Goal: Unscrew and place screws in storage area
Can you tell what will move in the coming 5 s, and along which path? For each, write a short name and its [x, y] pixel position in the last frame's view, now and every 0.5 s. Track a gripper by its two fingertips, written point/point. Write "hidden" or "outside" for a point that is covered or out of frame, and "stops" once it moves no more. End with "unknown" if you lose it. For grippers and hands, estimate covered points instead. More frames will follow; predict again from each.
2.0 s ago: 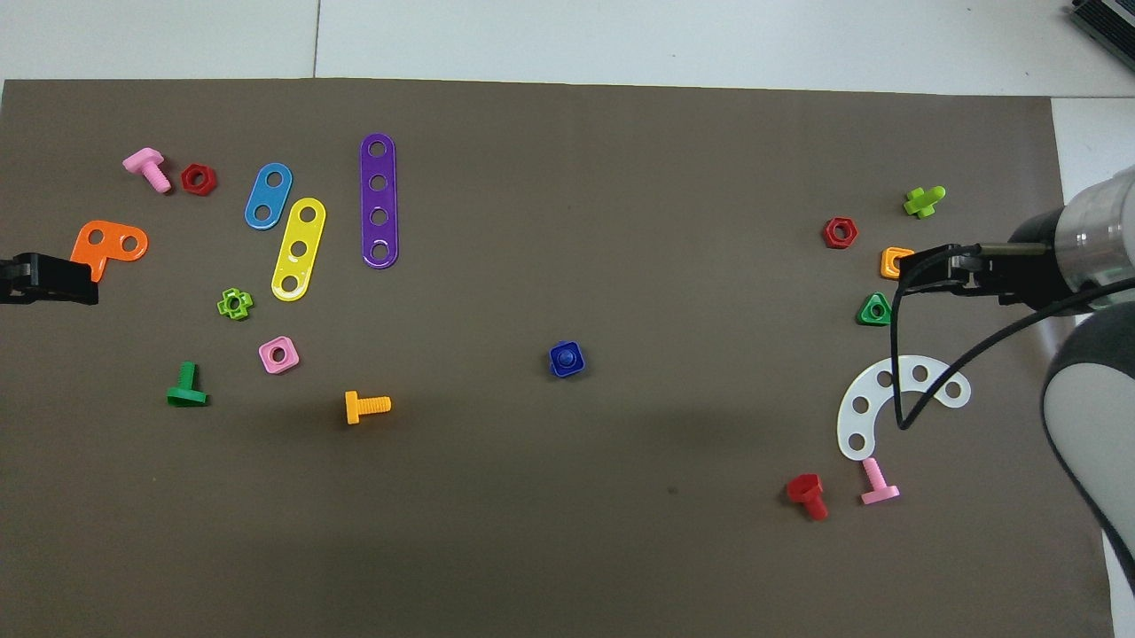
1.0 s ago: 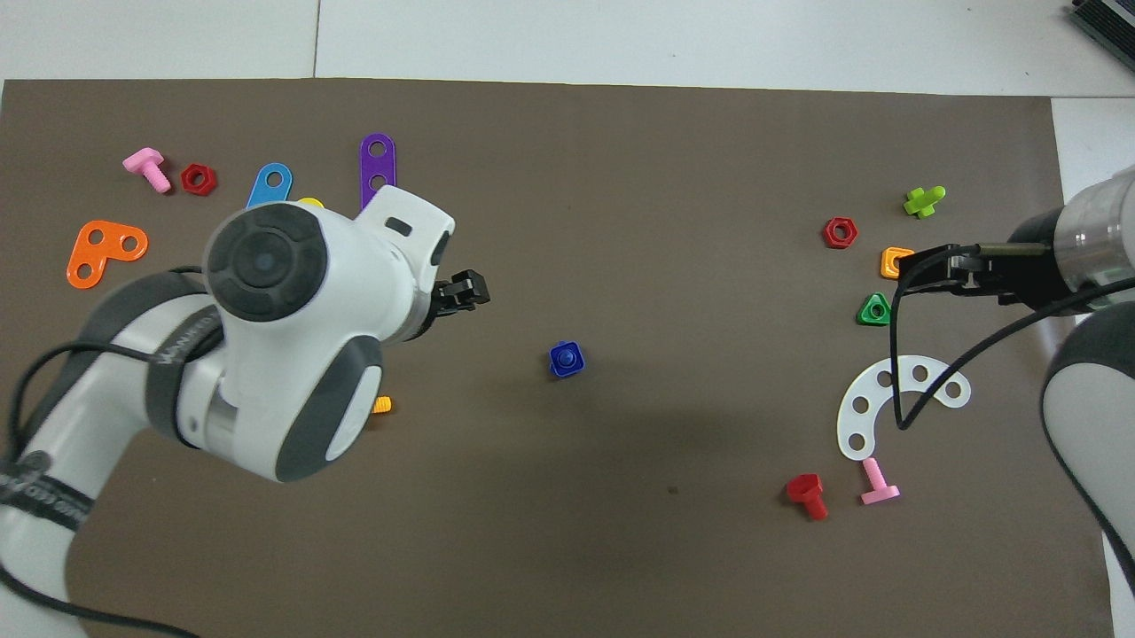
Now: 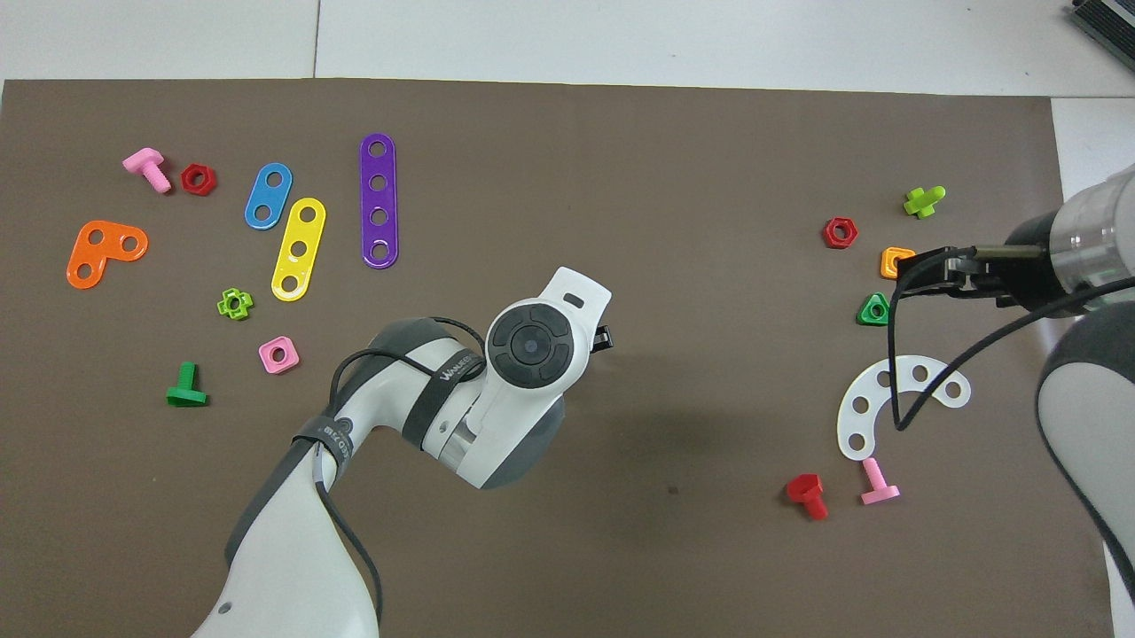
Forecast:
blue square nut: hidden hidden hidden hidden hidden [520, 296] [445, 287] [362, 298] [358, 324] [365, 331] [365, 331]
robot's left gripper: [585, 343]/[532, 358] [588, 351]/[545, 363] [588, 350]/[544, 362] [581, 352]/[549, 360] [579, 348]/[550, 356] [566, 323]/[534, 333] [454, 267]/[421, 276] [360, 296]/[327, 295] [371, 325]/[340, 323] [375, 311]/[312, 313] [249, 280]/[179, 288]
robot's right gripper: [998, 294]/[905, 287] [996, 297]/[903, 290] [998, 296]/[905, 290] [999, 297]/[905, 290] [1000, 297]/[906, 290] [1000, 296]/[906, 289] [951, 286]/[862, 284] [774, 283]/[697, 280] [650, 310]/[583, 308] [594, 336]/[537, 337] [589, 347]/[543, 349]

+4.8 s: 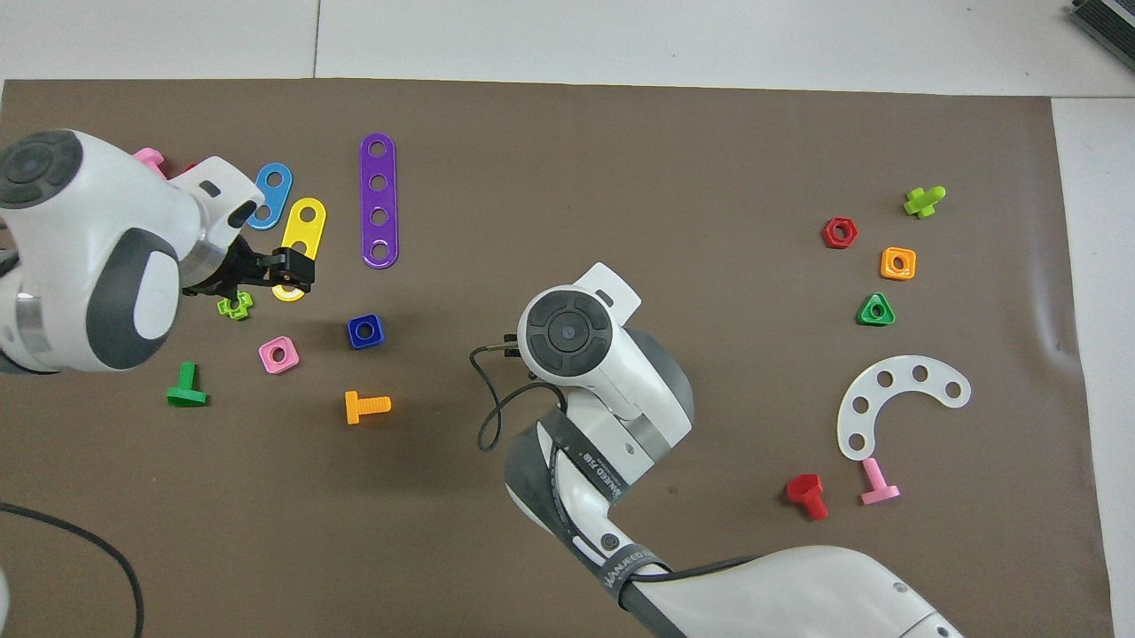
blue triangular-head screw: hidden hidden hidden [724, 314] [780, 318] [807, 328] stops
robot's left gripper: [302, 281]/[234, 289] [182, 305]/[108, 316] [96, 319]/[8, 332] [83, 317]/outside [86, 312]/outside [90, 301]/outside [69, 268]/outside [98, 274]/outside [91, 280]/outside [90, 299]/outside [103, 302]/[4, 308]
robot's right gripper: [590, 344]/[540, 346] [585, 349]/[551, 350] [589, 329]/[576, 329] [707, 305]/[693, 304] [794, 308]/[781, 307] [820, 316]/[807, 315] [830, 323]/[807, 320] [870, 302]/[805, 295] [951, 266]/[869, 256] [1049, 257]/[953, 244] [1043, 282]/[948, 271]

